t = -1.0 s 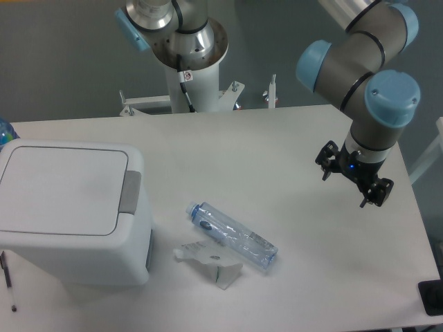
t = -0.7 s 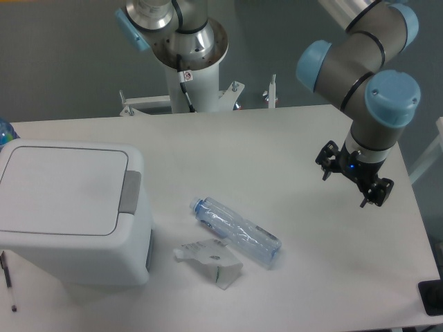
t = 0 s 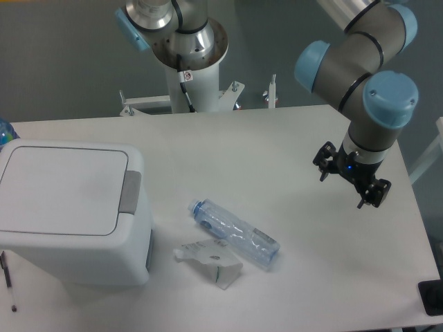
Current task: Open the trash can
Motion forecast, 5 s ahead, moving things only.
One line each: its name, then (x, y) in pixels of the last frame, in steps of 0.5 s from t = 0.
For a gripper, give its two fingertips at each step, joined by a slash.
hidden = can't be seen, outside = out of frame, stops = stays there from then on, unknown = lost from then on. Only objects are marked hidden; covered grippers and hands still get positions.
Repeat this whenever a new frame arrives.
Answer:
gripper: (361, 203)/(327, 178) (352, 208)/(312, 191) (344, 222)/(301, 211) (311, 233)/(267, 225) (266, 227)/(220, 219) (238, 219)/(189, 206) (218, 210)/(168, 197) (228, 217)/(180, 205) (230, 220)/(182, 210) (226, 216)/(178, 207) (222, 199)/(173, 190)

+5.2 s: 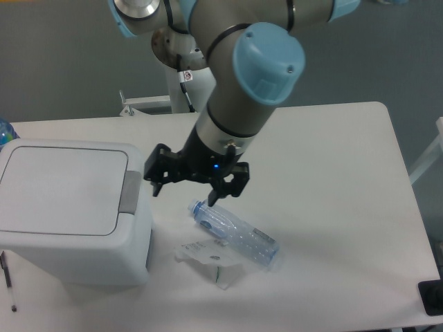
white trash can lid: (62, 190) (62, 190) (62, 190) (51, 184) (17, 165) (9, 172) stops
gripper: (209, 201)/(159, 192) (191, 205)/(141, 196) (190, 205)/(140, 195) (188, 203)/(139, 193) (187, 203)/(138, 194) (191, 199)/(141, 190) (260, 197)/(211, 190) (338, 207)/(291, 195) (377, 213)/(334, 195) (391, 203)/(352, 179) (403, 207)/(365, 181)

